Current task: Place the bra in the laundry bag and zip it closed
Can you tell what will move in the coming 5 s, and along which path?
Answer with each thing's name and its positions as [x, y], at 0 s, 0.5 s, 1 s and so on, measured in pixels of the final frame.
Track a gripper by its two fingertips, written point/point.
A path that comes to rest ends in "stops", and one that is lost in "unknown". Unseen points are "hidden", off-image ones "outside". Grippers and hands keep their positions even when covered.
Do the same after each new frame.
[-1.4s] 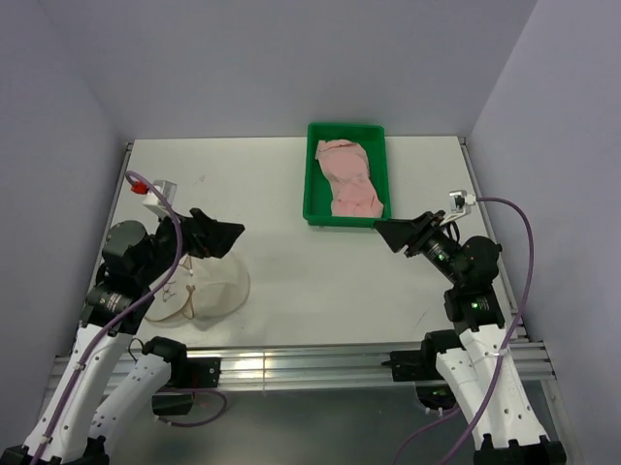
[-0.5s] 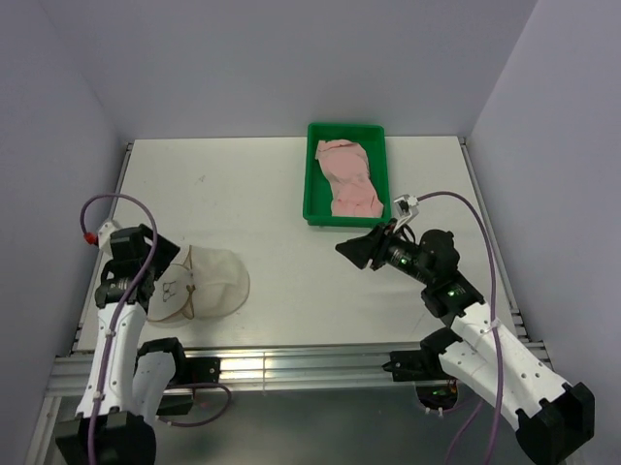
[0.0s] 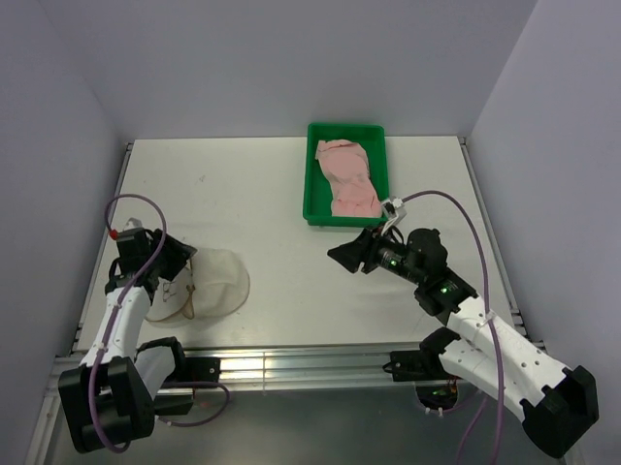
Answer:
white mesh laundry bag: [198, 285] [204, 270] [210, 254] [212, 250] [209, 248] [210, 239] [226, 235] [180, 221] [202, 244] [234, 268] [238, 273]
robot's left gripper: [184, 262]/[193, 249] [206, 226]/[206, 226] [170, 232]/[186, 210] [163, 290]/[168, 267] [167, 262]/[167, 262] [133, 197]/[133, 197] [180, 199]/[180, 199] [145, 187]/[145, 187] [189, 209]/[189, 209] [236, 237]/[236, 237] [240, 261]/[269, 260]
robot's right gripper: [328, 251]/[339, 247] [316, 258]/[327, 254] [313, 260]/[324, 255] [315, 260]/[326, 254] [310, 265]/[321, 259] [283, 264]/[295, 261] [277, 252]/[290, 250] [268, 237]/[281, 234] [287, 250]/[300, 246] [305, 248]/[317, 246] [325, 250]/[331, 250]

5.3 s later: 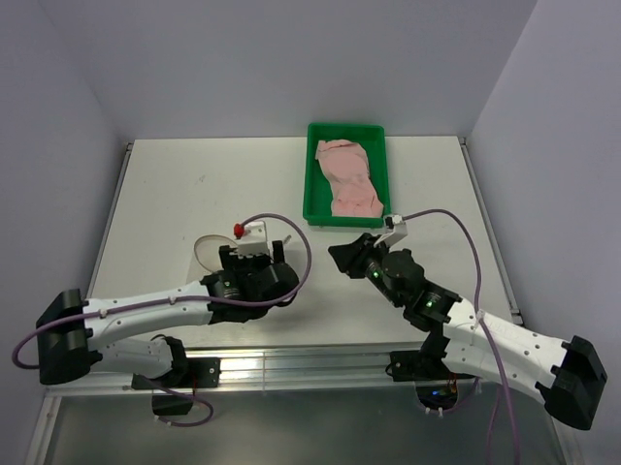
pink bra: [349, 179] [349, 179] [349, 179] [349, 179] [349, 179] [349, 179] [347, 180] [345, 152] [315, 198] [309, 215] [307, 229]
robot's left gripper: [239, 256]/[272, 253] [206, 246]/[230, 236] [197, 262]/[216, 252] [213, 246]/[230, 241] [249, 243]/[263, 243] [257, 243]/[270, 244] [268, 247]/[282, 246] [279, 234]/[296, 233] [285, 210]/[302, 211] [292, 205]/[292, 205] [290, 220]/[290, 220]
robot's right gripper: [330, 247]/[337, 248] [299, 238]/[318, 238] [308, 261]/[313, 261] [347, 181]/[362, 182] [360, 171]/[374, 174] [357, 172]/[367, 175] [357, 166]/[357, 166] [360, 138]/[360, 138] [332, 187]/[332, 187] [325, 203]/[326, 203] [338, 198]/[356, 192]

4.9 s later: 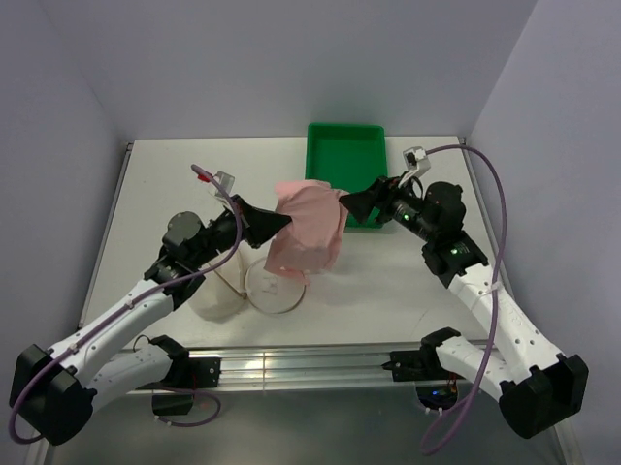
pink bra: [307, 228] [312, 240] [318, 253] [320, 248] [320, 231] [323, 236] [332, 232] [319, 232] [306, 232] [289, 235] [279, 234]
robot's left gripper: [289, 216]/[289, 216] [295, 233]/[295, 233] [300, 239]/[300, 239] [301, 231]/[307, 240] [296, 241]/[307, 258] [308, 247]/[308, 247] [321, 243]/[321, 243] [314, 227]/[314, 227] [309, 228]/[309, 228] [297, 214]/[297, 214] [284, 204]/[284, 204]
robot's right gripper: [339, 198]/[358, 194] [329, 224]/[337, 210] [338, 208]/[351, 192] [328, 218]/[328, 218] [331, 185]/[331, 185] [339, 191]/[339, 191] [365, 182]/[365, 182] [334, 211]/[335, 210] [332, 189]/[333, 188] [300, 252]/[318, 226] [320, 234]/[342, 211]

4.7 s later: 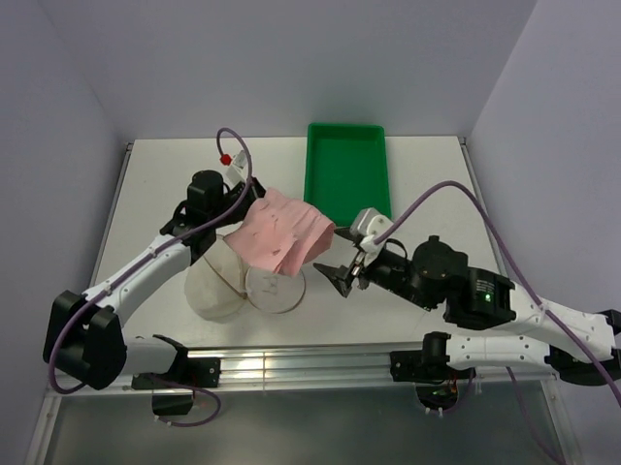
pink bra: [281, 232] [277, 235] [272, 237] [273, 239] [276, 247] [278, 251] [278, 254] [285, 253] [295, 249] [297, 258] [297, 258]
robot's left gripper: [295, 211]/[295, 211] [282, 204]/[282, 204] [281, 209]/[281, 209] [277, 214]/[278, 214] [273, 219]/[273, 219] [272, 221]/[272, 221] [275, 222]/[275, 222] [254, 230]/[270, 235] [228, 234]/[248, 248] [262, 237]/[274, 260] [271, 246]/[276, 269]
robot's right gripper: [313, 262]/[333, 230] [298, 237]/[319, 214] [300, 240]/[304, 233] [308, 229]/[308, 229] [311, 240]/[316, 225] [313, 252]/[321, 226] [303, 250]/[306, 230] [308, 228]/[308, 228] [318, 226]/[318, 226] [315, 229]/[315, 229] [314, 222]/[314, 222]

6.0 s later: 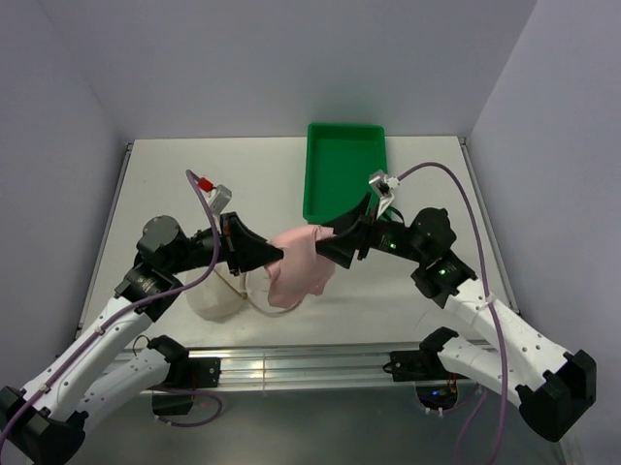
pink bra: [302, 264] [309, 280] [302, 274] [287, 288] [286, 294] [301, 290] [301, 284] [299, 254] [288, 237] [275, 223] [266, 224]
white mesh laundry bag: [241, 280] [241, 280] [241, 280] [241, 280] [241, 280] [241, 280] [241, 280] [241, 280] [241, 279] [242, 277] [253, 279]
robot's left gripper: [284, 251]/[284, 251] [286, 257]/[286, 257] [286, 255]/[286, 255] [281, 263]/[281, 263] [282, 270]/[282, 270] [285, 277]/[285, 277] [287, 272]/[287, 273] [228, 225]/[247, 227] [187, 245]/[209, 237] [204, 247]/[204, 247] [228, 241]/[228, 241]
robot's right gripper: [312, 245]/[320, 227] [330, 270]/[332, 228] [295, 275]/[298, 236] [284, 286]/[290, 252] [282, 289]/[289, 256] [289, 308]/[288, 276] [291, 297]/[291, 296] [293, 263]/[294, 262] [284, 229]/[284, 229] [270, 222]/[271, 222] [261, 221]/[261, 220]

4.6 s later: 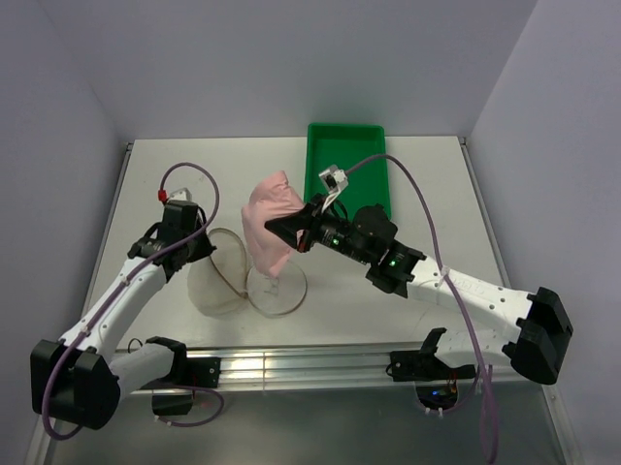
pink bra: [273, 223] [264, 224] [260, 244] [251, 263] [247, 271] [248, 277] [249, 276] [250, 275] [250, 273] [252, 263] [254, 250]
white mesh laundry bag: [243, 276] [256, 280] [261, 282] [257, 283] [254, 288] [257, 291] [258, 291] [258, 290] [257, 290] [262, 277] [268, 261]
robot's left gripper: [209, 247]/[209, 247] [230, 243]/[230, 243] [232, 244]/[232, 244] [235, 243]/[235, 243] [239, 248]/[239, 248] [234, 257]/[234, 257] stops
robot's right gripper: [267, 223]/[268, 222] [259, 225]/[260, 225] [253, 245]/[253, 245] [242, 267]/[243, 267] [232, 268]/[233, 268] [232, 263]/[256, 263] [242, 252]/[271, 249] [318, 301]/[329, 300] [312, 317]/[326, 315] [308, 321]/[314, 320] [319, 299]/[319, 299]

